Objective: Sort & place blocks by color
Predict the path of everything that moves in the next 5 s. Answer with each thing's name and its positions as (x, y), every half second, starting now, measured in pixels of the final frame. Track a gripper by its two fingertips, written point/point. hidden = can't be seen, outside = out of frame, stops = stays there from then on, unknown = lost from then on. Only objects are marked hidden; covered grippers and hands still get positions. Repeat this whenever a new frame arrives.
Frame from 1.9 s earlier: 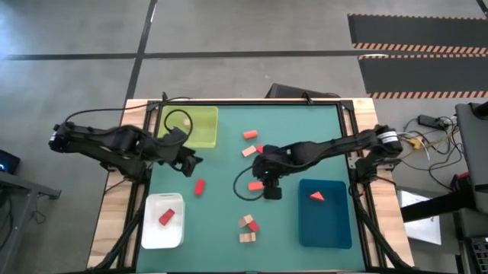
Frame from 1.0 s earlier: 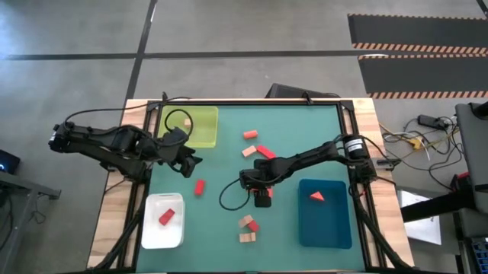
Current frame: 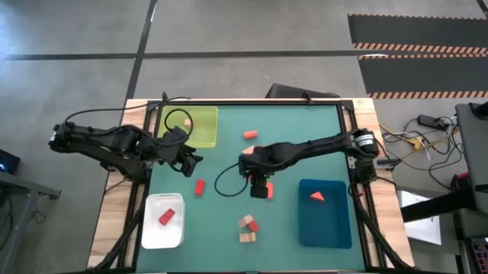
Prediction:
orange rectangular block: (255, 174) (271, 172) (297, 204) (314, 215) (325, 220) (321, 216) (318, 214) stops
robot's left gripper: (196, 151)/(202, 158) (196, 151)/(203, 158) (196, 150)/(203, 157) (196, 150)/(202, 157) (196, 150)/(202, 157) (197, 151)/(203, 158) (199, 154)/(206, 160) (200, 157)/(208, 163) (212, 159)/(218, 163) (225, 151)/(231, 154) (239, 155)/(245, 163)
robot's right gripper: (253, 180)/(253, 174) (274, 178)/(275, 171) (301, 209)/(300, 201) (324, 230)/(323, 222) (327, 228)/(326, 220) (323, 223)/(323, 216) (319, 218)/(319, 212) (319, 219)/(319, 211) (319, 221)/(319, 211) (308, 201)/(310, 192) (302, 176)/(305, 170)

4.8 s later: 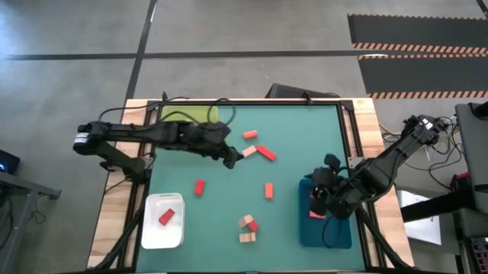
robot's left gripper: (235, 152)/(242, 157) (247, 157)/(248, 168) (250, 153)/(252, 162) (249, 144)/(252, 152) (249, 146)/(251, 154) (248, 149)/(250, 155) (247, 149)/(249, 154) (239, 132)/(242, 136) (205, 113)/(210, 115) (184, 114)/(190, 116) (176, 122)/(182, 123)
robot's right gripper: (302, 184)/(304, 177) (303, 166)/(306, 161) (303, 163)/(306, 159) (303, 160)/(306, 157) stops

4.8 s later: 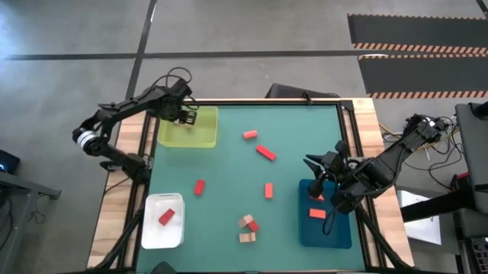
robot's left gripper: (176, 120)/(181, 121) (174, 126)/(180, 127) (174, 126)/(179, 127) (173, 126)/(179, 127) (174, 126)/(180, 127) (174, 127)/(181, 128) (176, 126)/(186, 127) (179, 113)/(189, 113) (191, 109)/(199, 110) (211, 111)/(216, 113) (218, 107)/(220, 109)
robot's right gripper: (303, 159)/(305, 156) (303, 158)/(305, 155) (303, 158)/(305, 155) (303, 158)/(305, 155) (303, 158)/(305, 155) (303, 158)/(305, 155) (303, 158)/(305, 155) (300, 149)/(302, 146) (287, 141)/(289, 138) (278, 134)/(280, 131) (269, 142)/(271, 141)

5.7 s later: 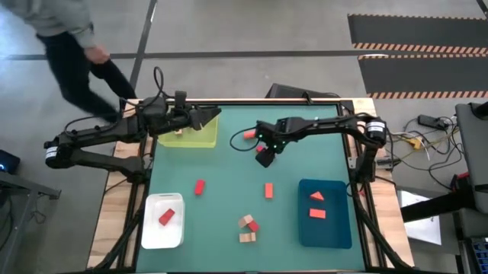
long red block: (265, 153) (265, 153) (265, 151) (264, 137) (258, 126) (250, 128) (246, 129) (245, 128) (243, 131) stops
robot's left gripper: (218, 108)/(221, 110) (218, 107)/(221, 109) (218, 109)/(221, 111) (218, 110)/(222, 112) (219, 104)/(220, 110) (237, 116)/(236, 127) (246, 121)/(244, 133) (247, 122)/(244, 133) (247, 124)/(246, 129) (248, 126)/(247, 132) (249, 128)/(248, 132)
robot's right gripper: (265, 156)/(271, 150) (266, 160)/(272, 154) (267, 158)/(271, 155) (266, 144)/(269, 140) (261, 131)/(262, 127) (249, 138)/(248, 133) (247, 139)/(246, 134) (246, 136)/(246, 132) (243, 140)/(243, 136) stops

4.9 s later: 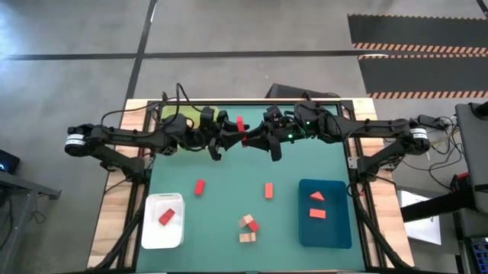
long red block: (242, 132) (242, 132) (225, 154) (205, 176) (179, 198) (165, 203) hidden hidden hidden hidden hidden
robot's left gripper: (249, 128)/(248, 132) (249, 128)/(249, 133) (234, 146)/(236, 149) (212, 180)/(215, 180) (177, 199)/(183, 200) (163, 204)/(169, 206) (153, 211)/(160, 214) (157, 219)/(163, 222) stops
robot's right gripper: (243, 141)/(242, 137) (243, 143)/(243, 136) (268, 150)/(269, 141) stops

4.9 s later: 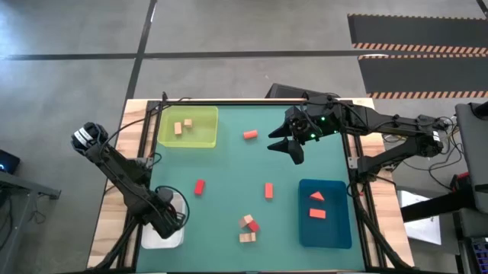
robot's left gripper: (159, 218)/(166, 221) (159, 219)/(167, 222) (166, 222)/(174, 225) (196, 203)/(203, 205) (202, 185)/(208, 189) (198, 186)/(205, 190) stops
robot's right gripper: (268, 147)/(269, 137) (268, 147)/(269, 137) (268, 151)/(271, 143) (269, 160)/(272, 154) stops

